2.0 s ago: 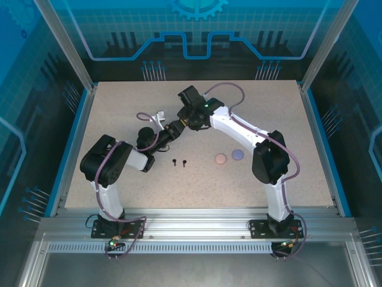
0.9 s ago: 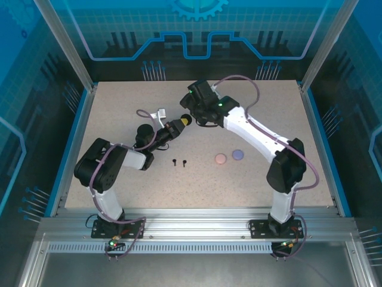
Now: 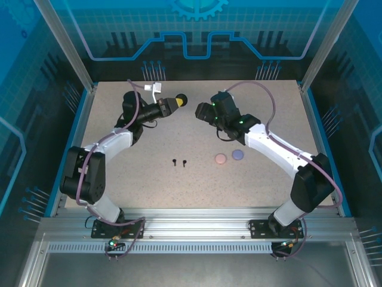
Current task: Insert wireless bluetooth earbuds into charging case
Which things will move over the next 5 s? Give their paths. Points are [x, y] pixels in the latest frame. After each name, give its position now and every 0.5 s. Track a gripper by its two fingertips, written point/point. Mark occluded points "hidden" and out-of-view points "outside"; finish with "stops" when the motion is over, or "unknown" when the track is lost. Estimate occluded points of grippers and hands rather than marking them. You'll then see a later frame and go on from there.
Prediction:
robot's right gripper: [203, 108]/[217, 115] [198, 104]/[213, 106] [189, 101]/[203, 103] [187, 98]/[200, 101] [195, 100]/[207, 104] [207, 101]/[219, 105] [200, 99]/[211, 101] [193, 97]/[202, 99] [193, 98]/[199, 99] [191, 98]/[194, 98] [191, 98]/[194, 99]

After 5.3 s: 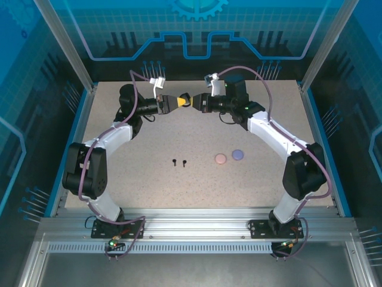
black round charging case: [185, 100] [185, 100] [190, 91] [193, 85] [192, 88] [191, 91] [191, 92] stops
robot's left gripper: [185, 99]/[186, 98] [185, 99]/[186, 99] [181, 95]/[185, 96] [182, 86]/[188, 90] [184, 87]/[191, 89] [187, 92]/[191, 94] [188, 92]/[191, 94] [189, 95]/[191, 96] stops
robot's right gripper: [191, 100]/[193, 100] [191, 100]/[192, 100] [198, 94]/[198, 94] [200, 85]/[200, 85] [201, 92]/[201, 92] [199, 89]/[199, 89] [197, 89]/[197, 89] [196, 91]/[196, 91] stops

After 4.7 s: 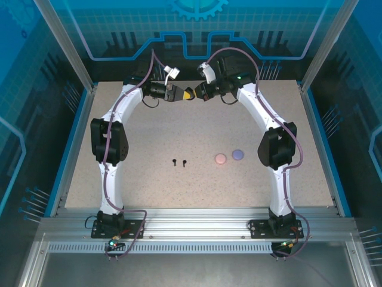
black round charging case: [189, 94] [189, 96] [186, 102] [177, 98] [167, 95] [158, 92] [151, 90] [148, 88] stops
robot's left gripper: [189, 96]/[190, 97] [190, 98]/[191, 99] [185, 103]/[187, 103] [178, 101]/[180, 102] [165, 93]/[168, 94] [157, 97]/[159, 99] [149, 90]/[153, 92] [146, 88]/[149, 90] stops
robot's right gripper: [195, 92]/[195, 92] [194, 89]/[198, 88] [205, 81]/[215, 80] [206, 107]/[219, 106] [195, 129]/[210, 127] [189, 140]/[204, 139] [180, 141]/[195, 140] [169, 152]/[183, 150] [169, 156]/[180, 154] [170, 158]/[179, 156] [170, 159]/[178, 157]

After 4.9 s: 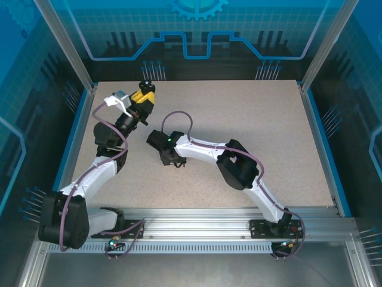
black round charging case: [147, 87] [147, 88] [148, 88] [148, 88] [149, 88] [151, 88] [155, 87] [164, 90] [179, 96] [189, 97] [199, 99]
robot's left gripper: [145, 88]/[149, 90] [145, 88]/[149, 90] [145, 88]/[149, 90] [146, 89]/[150, 91] [147, 89]/[150, 91] [148, 88]/[151, 90] [150, 87]/[154, 89] [161, 89]/[164, 92] [179, 98]/[182, 101] [192, 103]/[195, 106] [197, 100]/[200, 104]
robot's right gripper: [170, 158]/[178, 157] [170, 159]/[177, 158] [170, 159]/[177, 158] [172, 160]/[178, 159] [172, 160]/[176, 159] [176, 158]/[178, 158] [183, 134]/[186, 134] [206, 106]/[209, 107] [211, 95]/[213, 95] [205, 90]/[208, 90] [203, 90]/[205, 90]

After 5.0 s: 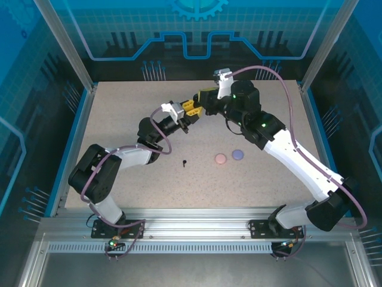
black round charging case: [199, 99] [199, 99] [199, 99] [199, 99] [198, 99] [198, 99] [197, 96] [182, 86] [176, 83] [173, 83] [170, 83]
black wireless earbud: hidden hidden hidden hidden hidden hidden [195, 97] [179, 87] [173, 84] [170, 84] [168, 83]
robot's left gripper: [197, 100]/[200, 104] [197, 99]/[200, 103] [197, 99]/[200, 103] [197, 99]/[200, 103] [196, 99]/[199, 102] [196, 99]/[199, 102] [195, 97]/[198, 100] [179, 85]/[183, 88] [168, 84]/[171, 86] stops
robot's right gripper: [203, 90]/[205, 89] [202, 92]/[204, 91] [201, 93]/[202, 93] [201, 94]/[202, 94] [199, 96]/[200, 96] [193, 93]/[205, 91] [206, 82]/[221, 83] [218, 109]/[233, 113] [192, 141]/[206, 143] [181, 151]/[196, 153] [179, 156]/[192, 157]

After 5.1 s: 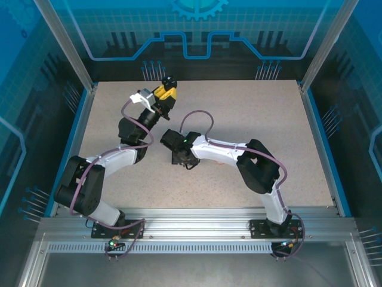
black round charging case: [169, 83] [168, 82] [167, 82] [167, 82] [167, 82] [167, 82] [166, 82] [166, 82] [166, 81] [175, 87] [180, 90]
black wireless earbud: [167, 83] [166, 83] [165, 83] [164, 83] [164, 83] [164, 83] [164, 83] [164, 82] [164, 82] [172, 88] [178, 91]
robot's left gripper: [167, 84]/[170, 86] [166, 84]/[169, 86] [164, 83]/[168, 85] [164, 83]/[168, 85] [164, 84]/[167, 86] [164, 84]/[168, 86] [164, 84]/[167, 86] [163, 83]/[167, 85] [164, 82]/[167, 85] [171, 86]/[174, 89] [181, 93]/[184, 96]
robot's right gripper: [179, 157]/[191, 158] [180, 157]/[189, 158] [182, 158]/[190, 158] [182, 158]/[189, 159] [182, 159]/[188, 159] [182, 159]/[187, 159] [183, 158]/[186, 159] [190, 151]/[193, 152] [200, 128]/[203, 129] [214, 111]/[216, 112] [219, 99]/[221, 99]

